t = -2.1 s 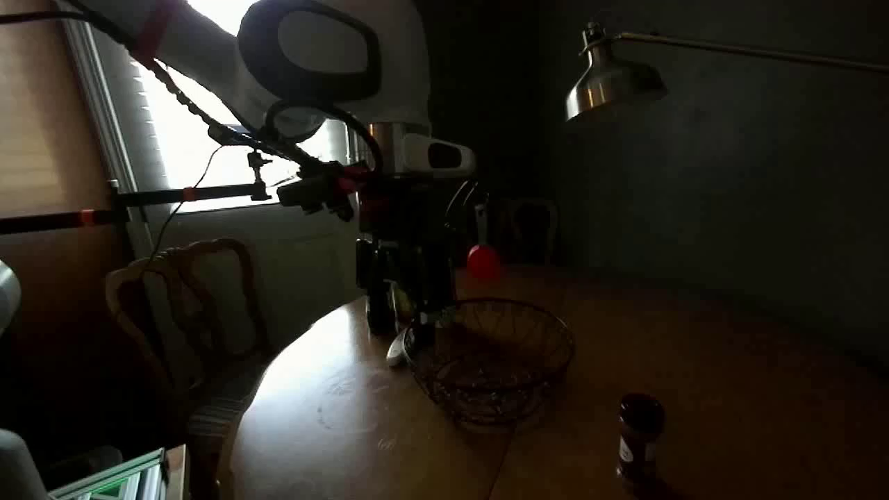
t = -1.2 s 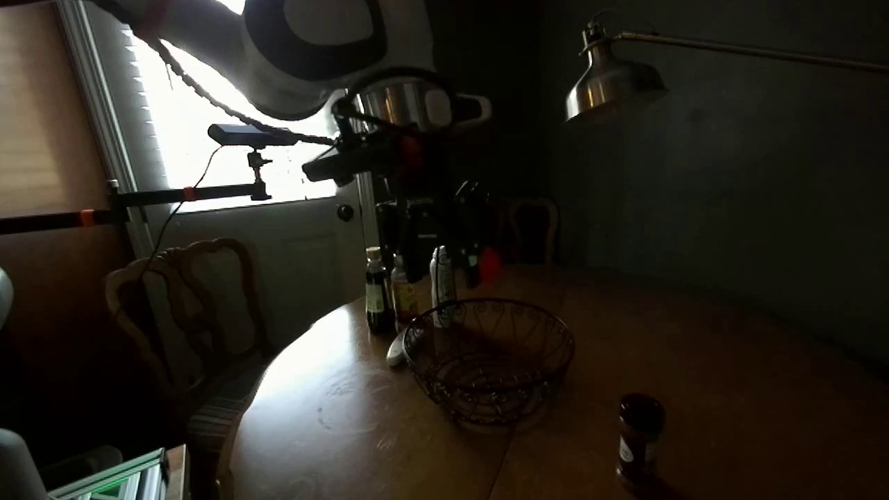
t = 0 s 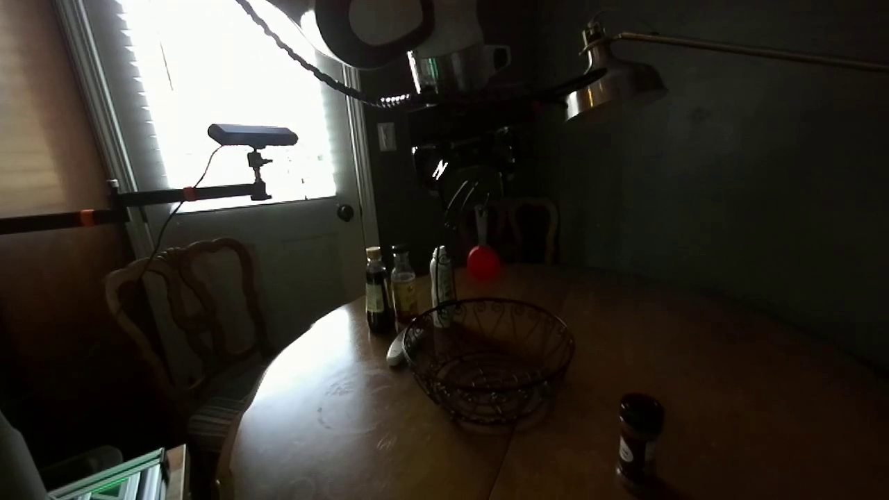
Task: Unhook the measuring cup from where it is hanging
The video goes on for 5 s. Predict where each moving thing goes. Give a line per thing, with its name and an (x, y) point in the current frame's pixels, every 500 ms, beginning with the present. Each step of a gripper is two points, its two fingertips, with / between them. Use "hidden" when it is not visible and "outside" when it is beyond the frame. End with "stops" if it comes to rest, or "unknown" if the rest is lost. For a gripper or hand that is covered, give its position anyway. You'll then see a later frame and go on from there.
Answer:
gripper: (504, 196)/(449, 208) (488, 191)/(436, 200) (495, 201)/(444, 209) (499, 206)/(449, 214) (488, 213)/(459, 218) (487, 214)/(466, 218) (486, 213)/(467, 217) (482, 215)/(471, 217) (480, 215)/(473, 217) (490, 214)/(466, 220) (488, 219)/(465, 222)

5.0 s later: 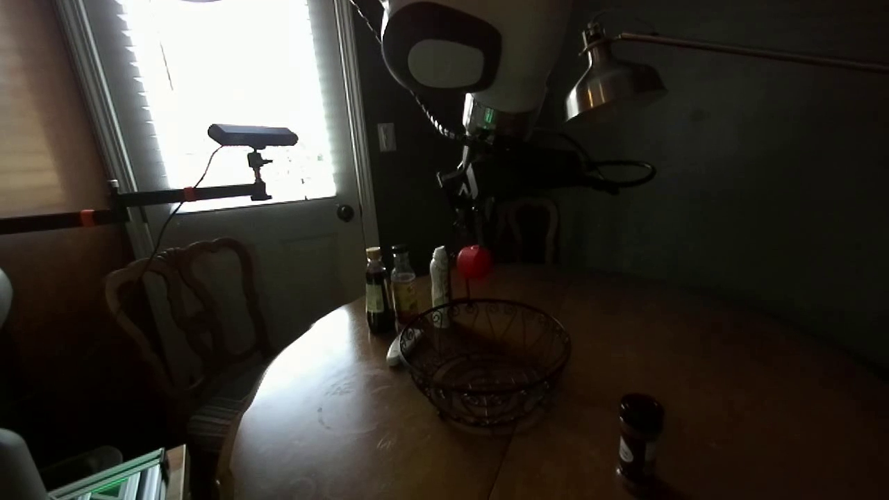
gripper: (488, 219)/(465, 222) (484, 223)/(464, 225) (490, 222)/(463, 226) (499, 223)/(465, 231) (482, 225)/(457, 232) (480, 224)/(457, 231) (482, 232)/(460, 238) (485, 231)/(461, 237) (488, 230)/(462, 234) (502, 242)/(470, 245) (506, 243)/(475, 243)

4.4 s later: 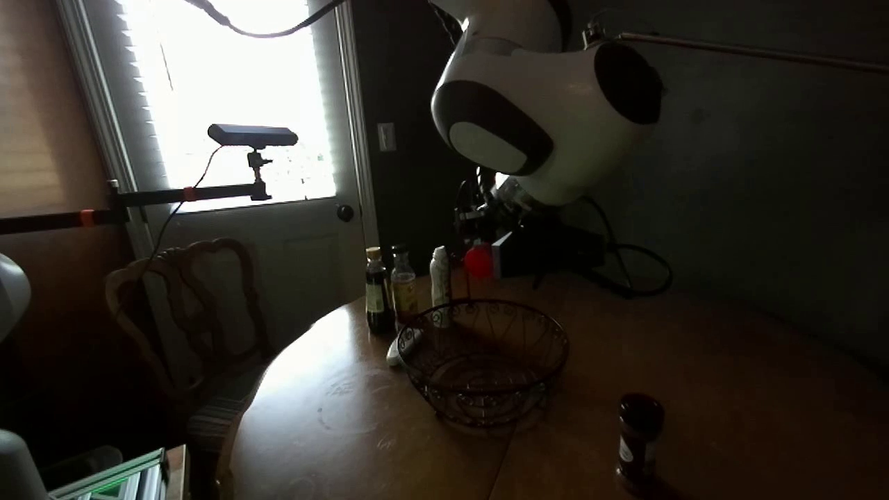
red measuring cup: (479, 256) (478, 256) (476, 256) (474, 256) (466, 256) (460, 256) (469, 257) (474, 257) (481, 256) (487, 251) (494, 247)
gripper: (497, 240)/(467, 243) (508, 243)/(477, 244) (502, 239)/(470, 239) (491, 232)/(462, 234) (484, 231)/(457, 235) (478, 229)/(458, 234) (479, 225)/(464, 229) (478, 224)/(470, 227) (480, 224)/(477, 225) (483, 218)/(481, 219) (488, 216)/(486, 217)

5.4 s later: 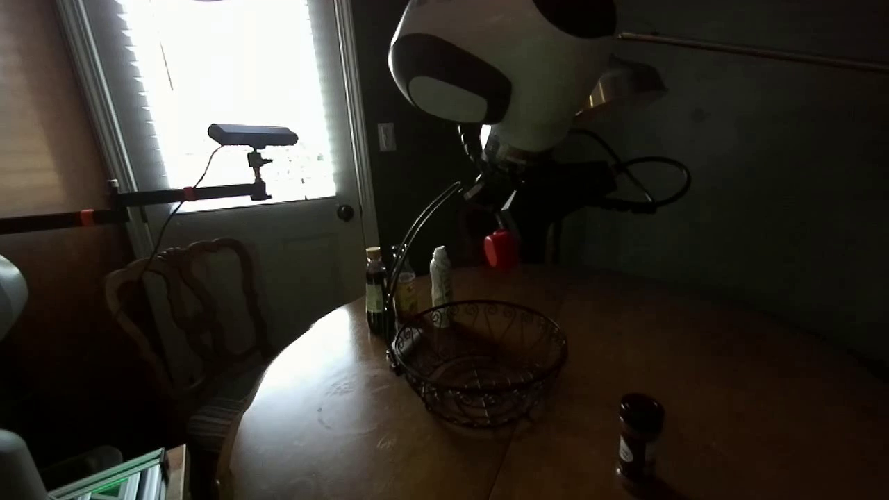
red measuring cup: (500, 243) (509, 241) (525, 238) (539, 234) (557, 232) (606, 248) (658, 270) (672, 279) (692, 293) (743, 347) (795, 400)
wire fruit basket with hook: (476, 349) (483, 347) (497, 344) (506, 343) stops
gripper: (493, 210)/(491, 211) (499, 208)/(496, 209) (520, 206)/(517, 208) (535, 200)/(532, 201) (541, 200)/(539, 201) (608, 204)/(606, 206) (659, 237)/(656, 240) (666, 246)/(663, 249) (689, 231)/(686, 233) (751, 226)/(748, 229) (822, 290)/(818, 293)

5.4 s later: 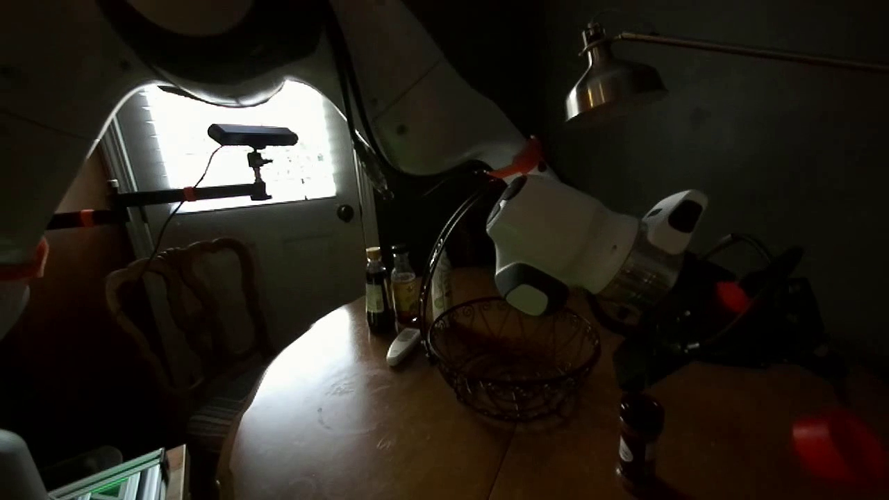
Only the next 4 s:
red measuring cup: (836, 443) (840, 485) hidden hidden hidden hidden hidden hidden hidden
gripper: (840, 365)/(835, 367) (854, 427)/(849, 429) (844, 470)/(840, 470) (823, 480)/(819, 480) (814, 482)/(810, 482) (828, 476)/(790, 479) (837, 465)/(785, 471) (883, 417)/(782, 439) (795, 422)/(695, 425)

